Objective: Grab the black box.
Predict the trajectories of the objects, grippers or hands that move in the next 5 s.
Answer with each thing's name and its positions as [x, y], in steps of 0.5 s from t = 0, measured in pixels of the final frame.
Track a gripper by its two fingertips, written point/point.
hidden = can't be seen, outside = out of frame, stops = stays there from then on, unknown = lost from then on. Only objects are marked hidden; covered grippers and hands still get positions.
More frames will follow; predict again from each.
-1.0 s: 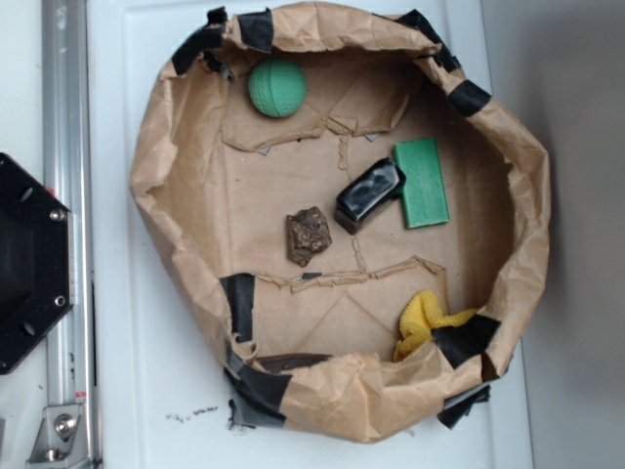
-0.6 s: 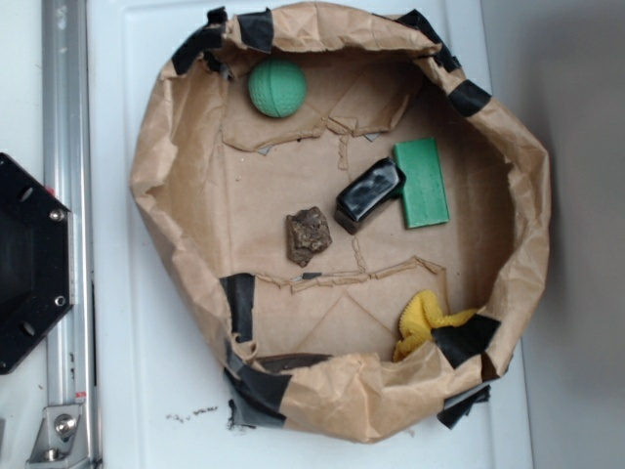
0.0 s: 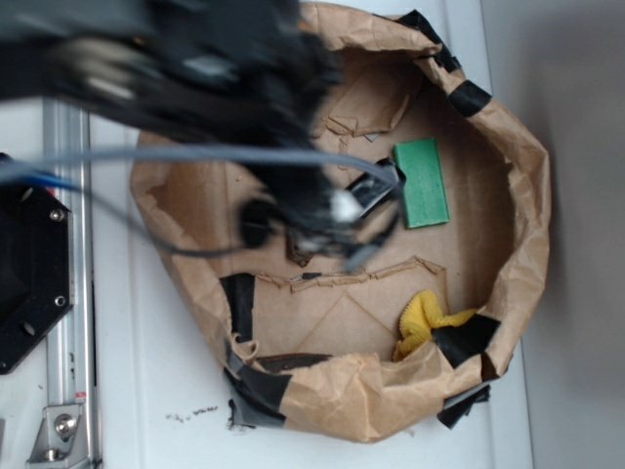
black box: [370, 194] [368, 194] [357, 193] [351, 191] [351, 191] [351, 191] [351, 191] [351, 191] [351, 191] [356, 199] [355, 197]
black robot gripper: [266, 160]/[309, 225] [363, 165]/[404, 225] [340, 163]/[383, 218] [329, 159]/[371, 210] [315, 149]/[351, 199] [263, 113]/[307, 179] [268, 111]/[312, 177] [294, 115]/[339, 180] [314, 157]/[356, 216] [325, 174]/[362, 229] [324, 167]/[357, 216]

